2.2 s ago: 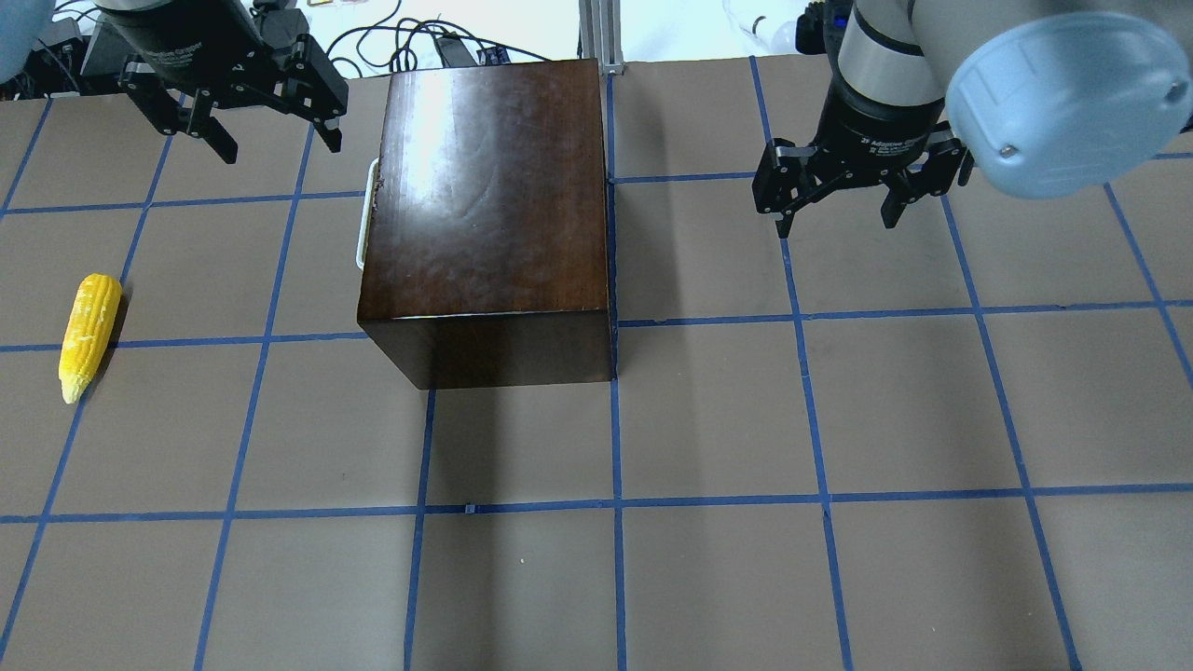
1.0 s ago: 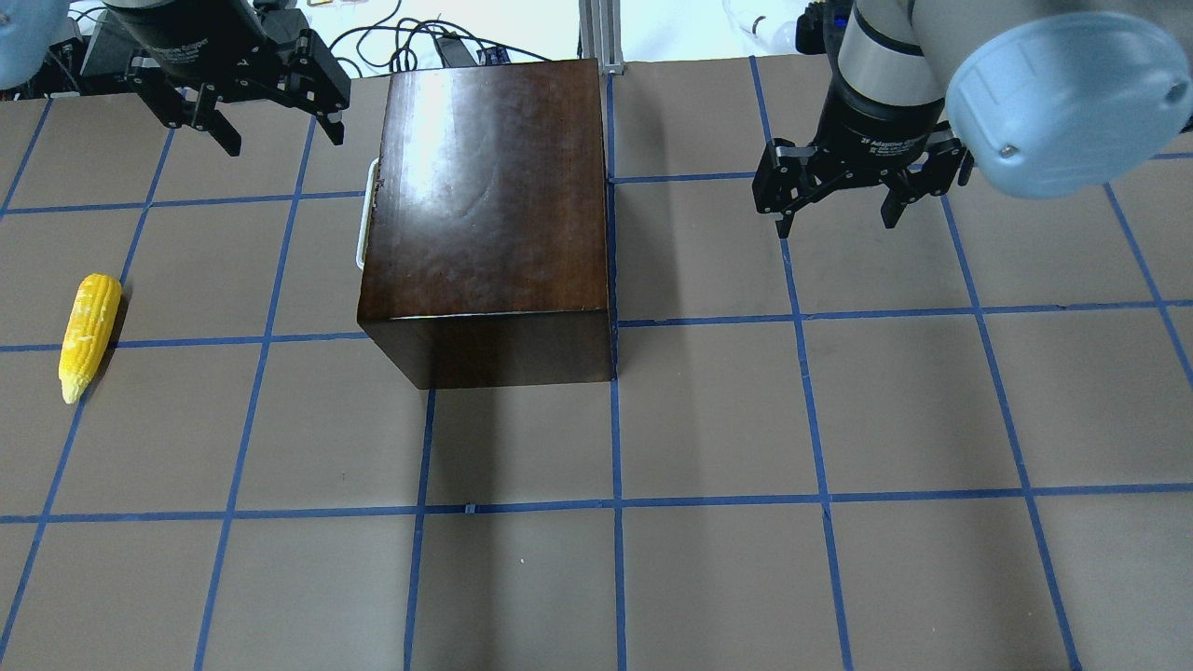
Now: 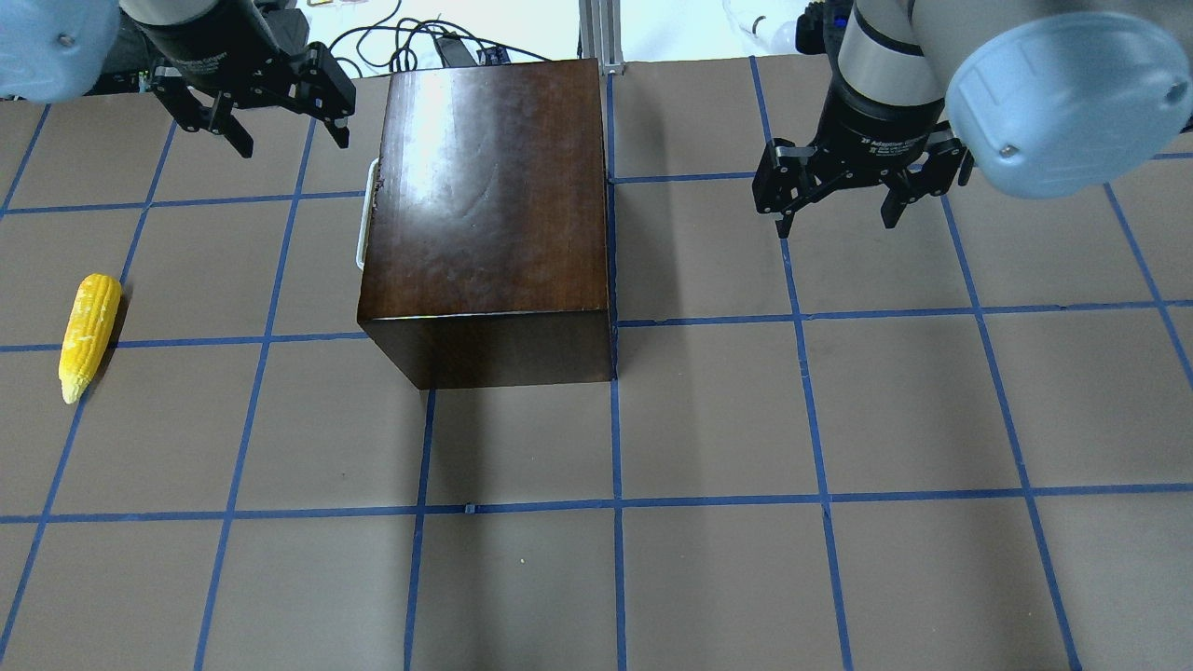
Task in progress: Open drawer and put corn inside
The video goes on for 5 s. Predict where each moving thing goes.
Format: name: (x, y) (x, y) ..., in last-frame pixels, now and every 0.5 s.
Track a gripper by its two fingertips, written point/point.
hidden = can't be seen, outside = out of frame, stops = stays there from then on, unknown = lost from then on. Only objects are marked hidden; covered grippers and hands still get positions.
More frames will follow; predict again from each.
wooden drawer with white handle: (474, 218) (474, 218) (474, 218) (474, 218) (474, 218) (474, 218) (474, 218) (472, 218) (467, 218) (439, 220) (413, 222)
robot's left gripper: (253, 148)/(342, 140) (255, 188)/(334, 185) (253, 215)/(322, 213) (287, 213)/(348, 209) (300, 223)/(358, 213) (309, 229)/(366, 215) (318, 234)/(373, 219) (322, 237)/(376, 222) (318, 231)/(372, 218) (290, 233)/(344, 217) (260, 235)/(314, 217)

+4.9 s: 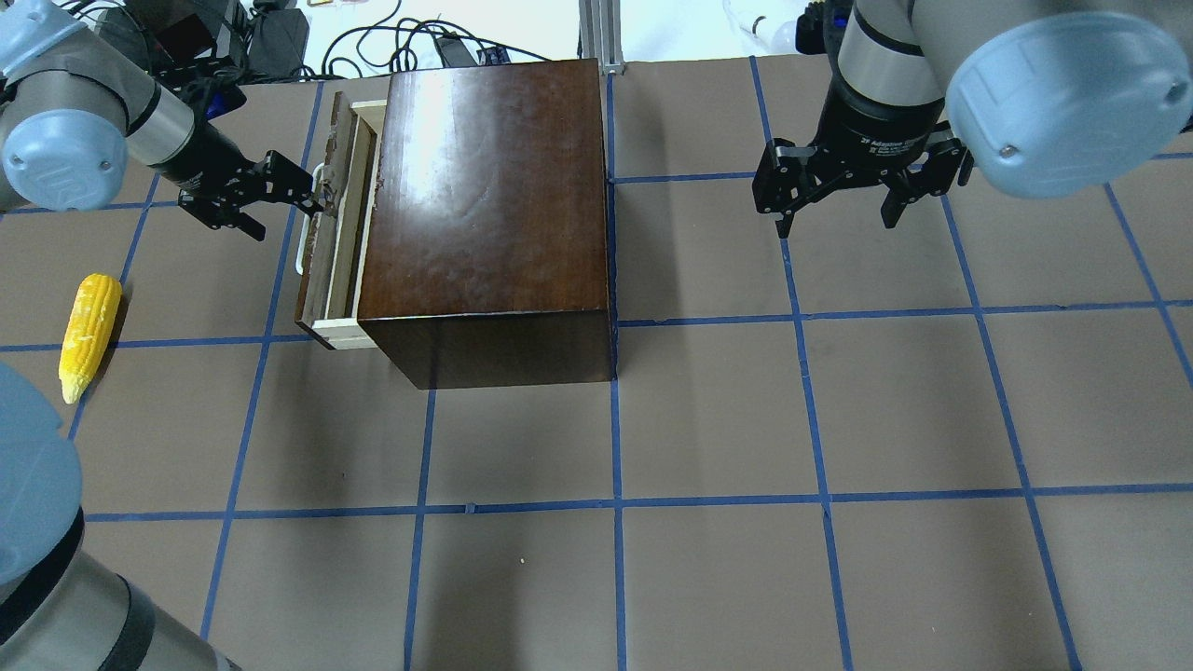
wooden drawer with white handle: (418, 222) (400, 224) (395, 224) (378, 226) stops
robot's left gripper: (267, 235)/(321, 217) (245, 236)/(298, 217) (242, 236)/(295, 218) (224, 238)/(277, 217) (208, 231)/(262, 209) (119, 237)/(183, 225) (32, 264)/(99, 264) (32, 299)/(92, 299) (56, 312)/(113, 311) (61, 318)/(108, 317) (77, 316)/(100, 316)

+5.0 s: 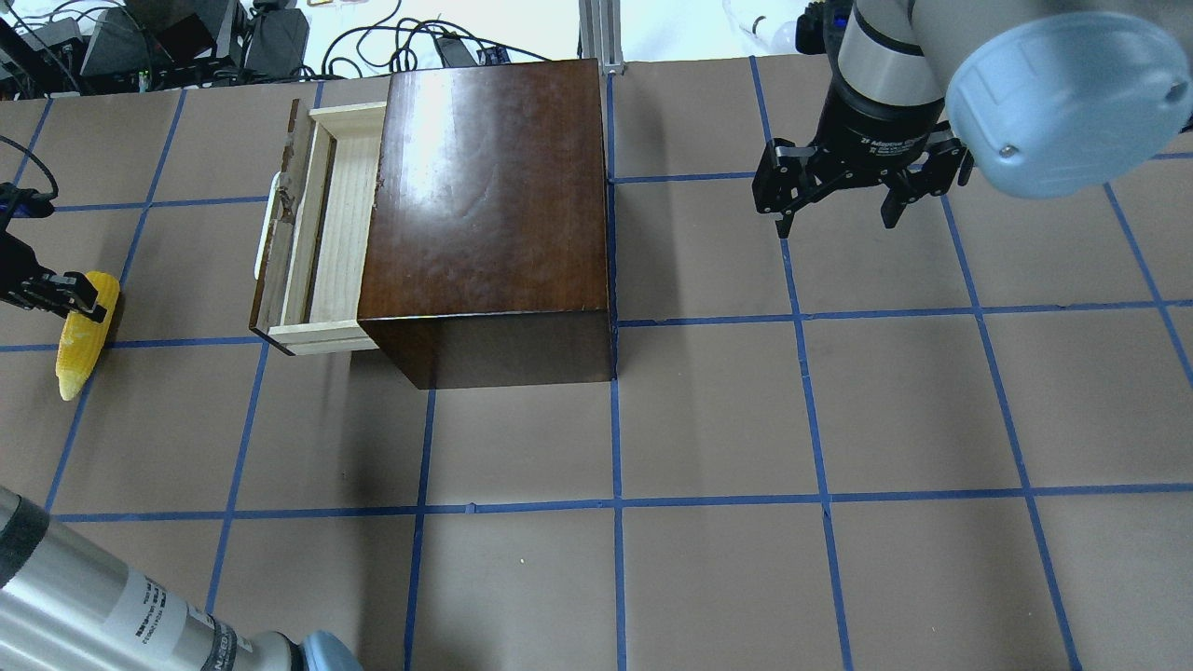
yellow corn cob: (86, 334) (81, 317) (72, 277) (107, 231) (219, 198) (305, 200) (312, 206) (339, 217) (350, 222) stops
robot's left gripper: (77, 316)/(100, 316) (72, 304)/(96, 304) (68, 262)/(84, 263) (124, 200)/(141, 202) (240, 175)/(259, 175) (295, 179)/(314, 178) (305, 186)/(324, 185) (290, 185)/(337, 181) (263, 169)/(340, 162) (257, 145)/(345, 141) (279, 162)/(374, 163)

